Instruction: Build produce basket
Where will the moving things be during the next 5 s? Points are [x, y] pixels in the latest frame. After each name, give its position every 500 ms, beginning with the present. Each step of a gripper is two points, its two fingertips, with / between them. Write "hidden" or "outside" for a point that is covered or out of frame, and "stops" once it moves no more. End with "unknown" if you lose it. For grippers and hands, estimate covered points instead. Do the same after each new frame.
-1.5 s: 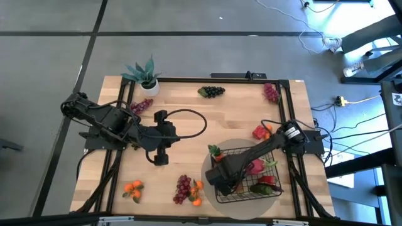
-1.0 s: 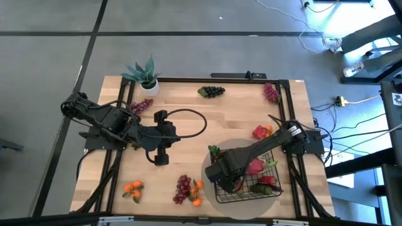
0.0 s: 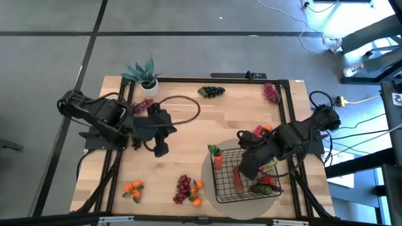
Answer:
robot's left gripper: [177, 131]/[177, 131] [181, 121]/[181, 121] [185, 113]/[185, 113] [196, 114]/[196, 114] [201, 104]/[201, 104] stops
robot's right gripper: [244, 159]/[248, 153] [242, 137]/[246, 130] [261, 116]/[267, 111] [263, 117]/[269, 114] [265, 120]/[271, 116] [264, 120]/[269, 116] [259, 119]/[265, 115] [259, 119]/[265, 115] [257, 125]/[267, 117] [255, 135]/[265, 127] [254, 137]/[263, 129]

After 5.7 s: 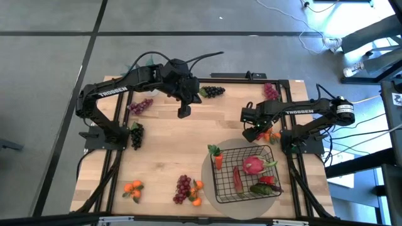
robot's left gripper: [202, 102]/[202, 102] [202, 102]/[202, 102] [202, 102]/[202, 102] [202, 102]/[202, 102] [203, 103]/[203, 103] [204, 122]/[204, 122] [201, 142]/[201, 142] [198, 143]/[198, 143] [198, 145]/[198, 145] [196, 147]/[196, 147] [196, 148]/[196, 148]
robot's right gripper: [255, 135]/[261, 131] [254, 135]/[261, 130] [255, 134]/[260, 128] [252, 130]/[257, 124] [247, 146]/[250, 138] [252, 172]/[253, 163] [252, 181]/[252, 171] [249, 185]/[249, 176] [252, 188]/[251, 177] stops

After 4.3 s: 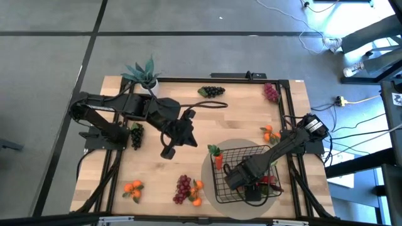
robot's right gripper: [252, 187]/[251, 177] [252, 187]/[251, 176] [252, 187]/[251, 176] [250, 189]/[248, 178] [249, 189]/[248, 178] [249, 189]/[248, 178] [247, 191]/[246, 181] [245, 189]/[245, 178] [243, 188]/[244, 175] [245, 190]/[245, 176] [240, 179]/[242, 164]

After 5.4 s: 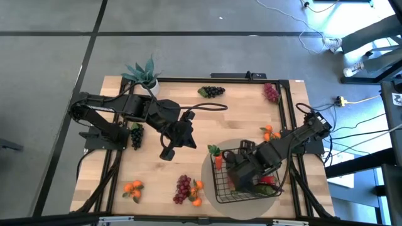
robot's left gripper: [196, 148]/[196, 148] [170, 155]/[170, 155] [140, 166]/[140, 166] [138, 171]/[138, 171] [140, 174]/[140, 174] [137, 174]/[138, 176] [131, 178]/[135, 181] [133, 189]/[136, 191] stops
robot's right gripper: [237, 175]/[238, 160] [237, 173]/[239, 157] [236, 174]/[236, 157] [238, 167]/[235, 151] [236, 162]/[233, 147] stops

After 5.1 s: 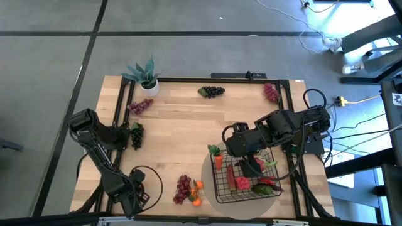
tangerine cluster: hidden [142, 189] [166, 167] [201, 159] [223, 170] [226, 172] [229, 173] [228, 173] [225, 176] stops
robot's left gripper: [132, 191]/[135, 193] [141, 189]/[141, 189] [163, 168]/[163, 168] [199, 156]/[199, 156] [222, 167]/[222, 167] [226, 172]/[226, 172] [226, 170]/[226, 170] [226, 168]/[226, 169] [226, 166]/[226, 169] [217, 155]/[217, 158] [182, 161]/[182, 164]
robot's right gripper: [236, 165]/[232, 149] [240, 159]/[238, 143] [243, 155]/[243, 138] [243, 149]/[246, 132] [244, 152]/[246, 134] [248, 161]/[249, 144] [248, 161]/[249, 144] [248, 161]/[249, 144] [249, 162]/[249, 145] [252, 157]/[253, 140] [252, 157]/[252, 139]

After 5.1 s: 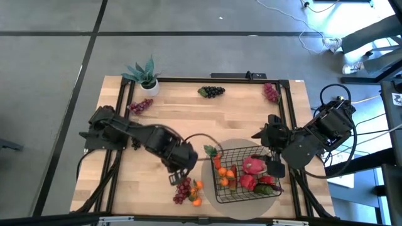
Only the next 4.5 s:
red grape bunch: [182, 190] [182, 190] [182, 190] [182, 190] [182, 190] [182, 190] [182, 188] [184, 176] [191, 162] [211, 164]
robot's left gripper: [178, 165]/[179, 168] [179, 177]/[179, 179] [184, 176]/[184, 178] [186, 175]/[186, 176] [187, 175]/[187, 176] [186, 175]/[186, 176] [184, 179]/[184, 179] [185, 176]/[185, 176] [185, 161]/[185, 161] [210, 160]/[210, 160]
robot's right gripper: [252, 157]/[252, 139] [252, 157]/[252, 140] [253, 166]/[251, 148] [252, 167]/[251, 149] [252, 167]/[251, 149] [252, 167]/[251, 149] [252, 167]/[251, 149] [252, 166]/[251, 149] [251, 164]/[250, 146] [248, 159]/[249, 141]

